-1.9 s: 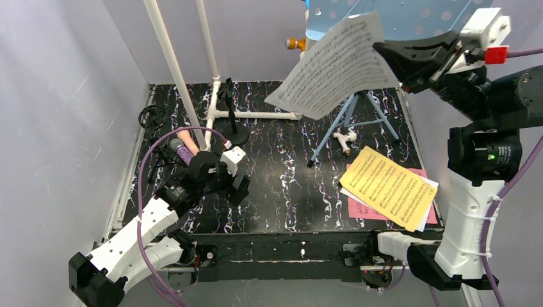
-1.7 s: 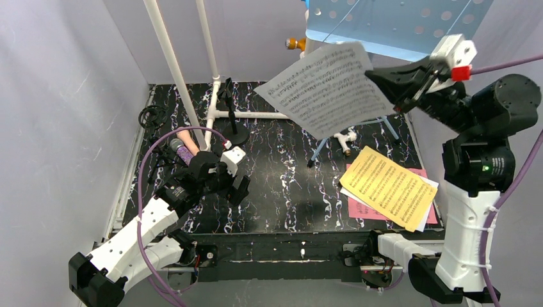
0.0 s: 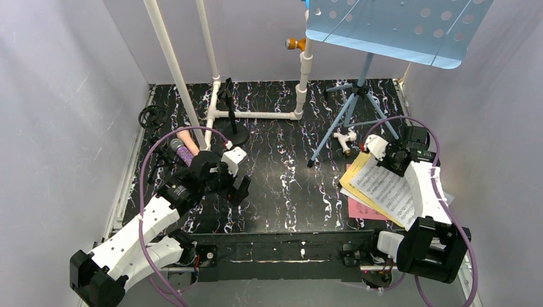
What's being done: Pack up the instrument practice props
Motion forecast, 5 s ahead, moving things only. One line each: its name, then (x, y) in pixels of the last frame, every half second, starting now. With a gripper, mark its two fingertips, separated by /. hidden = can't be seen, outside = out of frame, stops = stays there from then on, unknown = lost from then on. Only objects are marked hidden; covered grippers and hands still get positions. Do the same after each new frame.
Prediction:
robot's right gripper: (394, 167)/(394, 167) (391, 162)/(392, 161) (379, 164)/(395, 151) (358, 153)/(374, 141) (362, 116)/(379, 107) (361, 80)/(377, 69) (359, 69)/(375, 61) (358, 66)/(368, 60) (359, 64)/(361, 61) (362, 53)/(364, 50) (363, 62)/(365, 58)

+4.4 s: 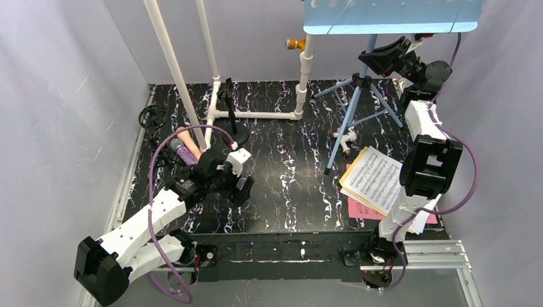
light blue tripod music stand: (382, 43) (384, 46) (367, 61) (320, 78) (279, 84) (273, 90) (273, 94) (275, 95) (284, 94) (288, 88) (288, 83)
robot's left gripper: (234, 180)/(250, 196) (234, 179)/(250, 196) (233, 179)/(250, 196) (235, 172)/(251, 191) (242, 171)/(257, 188) (250, 168)/(264, 187) (266, 175)/(269, 181) (263, 171)/(264, 173) (262, 159)/(263, 161) (260, 154)/(261, 156) (256, 151)/(260, 155)
robot's right gripper: (361, 55)/(363, 52) (363, 58)/(365, 54) (353, 85)/(354, 80) (315, 112)/(314, 107) (279, 129)/(277, 125) (280, 141)/(278, 137) (280, 142)/(278, 137) (279, 138)/(277, 133) (282, 130)/(281, 125) (293, 131)/(292, 115) (299, 136)/(302, 119)

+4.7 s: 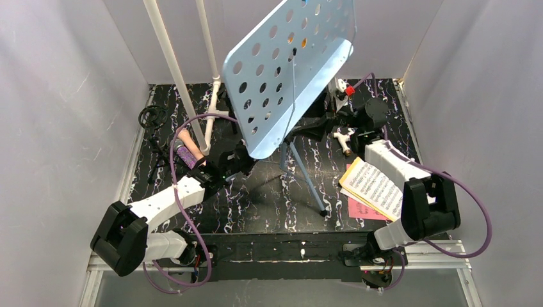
light blue tripod music stand: (288, 85) (288, 82) (288, 82) (288, 82) (288, 82) (288, 82) (288, 82) (283, 81) (270, 82) (257, 86) (255, 87)
robot's left gripper: (260, 154)/(261, 156) (256, 150)/(260, 155) (242, 146)/(261, 159) (258, 182)/(275, 186) (281, 176)/(303, 171) (292, 164)/(303, 160) (299, 157)/(301, 156) (297, 156)/(299, 156) (287, 160)/(289, 160) (271, 167)/(284, 166) (275, 162)/(288, 158)
robot's right gripper: (293, 131)/(292, 115) (299, 136)/(302, 119) (305, 145)/(310, 134) (317, 149)/(325, 141) (322, 147)/(331, 139) (323, 146)/(332, 139) (323, 146)/(332, 139) (322, 147)/(332, 139) (322, 149)/(330, 141) stops

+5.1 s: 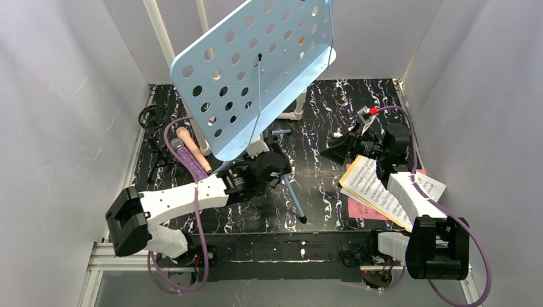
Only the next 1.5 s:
light blue tripod music stand: (255, 87) (255, 87) (265, 81) (278, 77)
robot's left gripper: (272, 164)/(287, 160) (279, 161)/(280, 161) (287, 158)/(288, 158) (296, 157)/(298, 158)

